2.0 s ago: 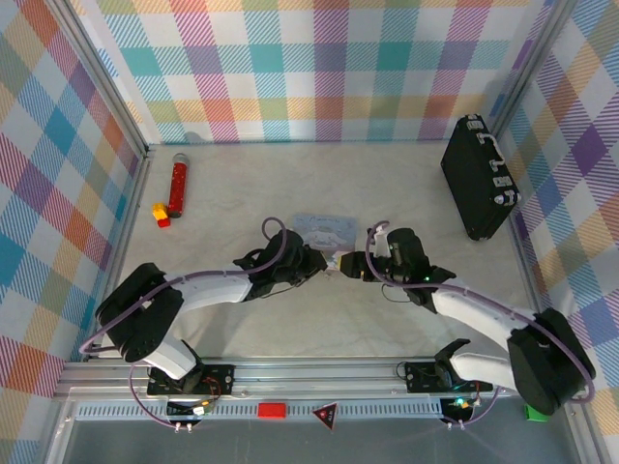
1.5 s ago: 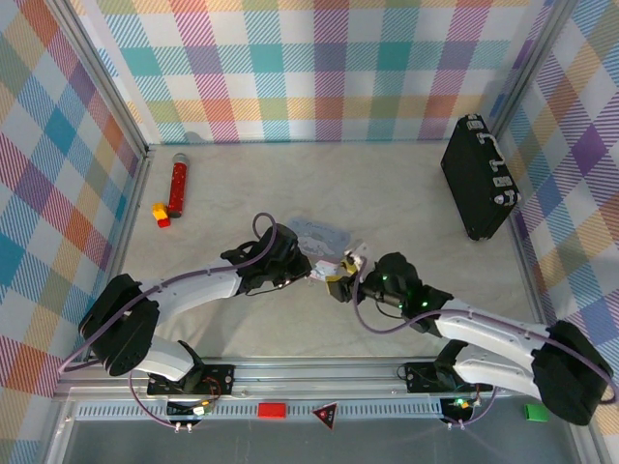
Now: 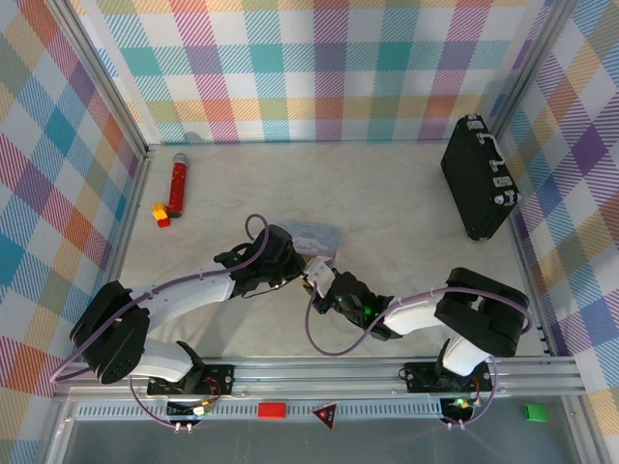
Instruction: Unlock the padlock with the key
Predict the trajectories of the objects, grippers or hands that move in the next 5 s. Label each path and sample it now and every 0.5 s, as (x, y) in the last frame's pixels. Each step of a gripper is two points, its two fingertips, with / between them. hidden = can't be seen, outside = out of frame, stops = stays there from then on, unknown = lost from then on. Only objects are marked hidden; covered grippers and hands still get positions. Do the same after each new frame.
light blue tin box: (309, 248) (309, 248) (320, 247) (321, 245) (325, 243) (325, 242) (324, 241) (323, 240) (318, 238) (313, 236) (312, 233)
robot's left gripper: (301, 268)/(303, 266) (299, 269)/(302, 268) (287, 272)/(299, 265) (271, 248)/(295, 239) (279, 235)/(304, 230) (272, 241)/(294, 233) (273, 242)/(294, 232) (267, 242)/(288, 231) (259, 246)/(279, 234) (257, 248)/(274, 236) (254, 278)/(272, 269)
robot's right gripper: (306, 277)/(306, 277) (304, 282)/(304, 282) (306, 288)/(306, 288) (310, 286)/(310, 286) (316, 285)/(316, 285) (326, 283)/(326, 283) (329, 291)/(340, 290) (321, 282)/(332, 278) (315, 277)/(323, 274) (320, 272)/(322, 271) (326, 269)/(328, 269)

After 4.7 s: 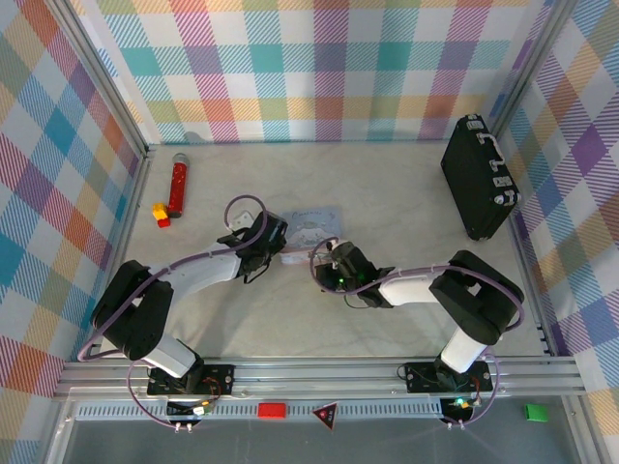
light blue tin box: (310, 235) (313, 232) (316, 228) (318, 226) (316, 225) (315, 224) (314, 223) (314, 223) (314, 221) (317, 206) (314, 195)
robot's left gripper: (257, 251)/(273, 239) (255, 282)/(274, 272) (263, 244)/(291, 233) (275, 240)/(300, 230) (280, 246)/(305, 233) (280, 247)/(304, 233) (280, 247)/(303, 233) (280, 247)/(303, 233) (276, 242)/(302, 229) (283, 225)/(309, 213) (275, 209)/(304, 199)
robot's right gripper: (319, 272)/(322, 272) (325, 266)/(327, 266) (324, 263)/(325, 263) (327, 257)/(329, 258) (331, 247)/(333, 248) (335, 242)/(336, 243) (335, 237)/(337, 238) (339, 234)/(340, 235) (352, 235)/(354, 235) (370, 257)/(372, 257) (376, 272)/(378, 271)

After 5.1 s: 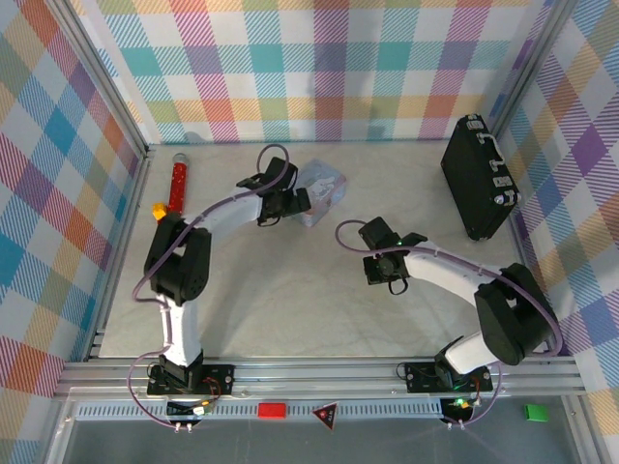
robot's left gripper: (271, 212)/(302, 204) (228, 246)/(261, 239) (198, 266)/(232, 258) (194, 267)/(228, 258) (190, 268)/(224, 258) (172, 255)/(206, 238) (183, 237)/(220, 230) (184, 235)/(219, 230) (191, 230)/(224, 225) stops
robot's right gripper: (377, 273)/(379, 273) (378, 276)/(380, 275) (377, 277)/(379, 276) (367, 278)/(371, 276) (333, 289)/(356, 278) (334, 249)/(368, 232) (369, 233)/(405, 219) (404, 238)/(441, 235) (414, 234)/(447, 235) (404, 230)/(435, 229) (407, 221)/(439, 220)

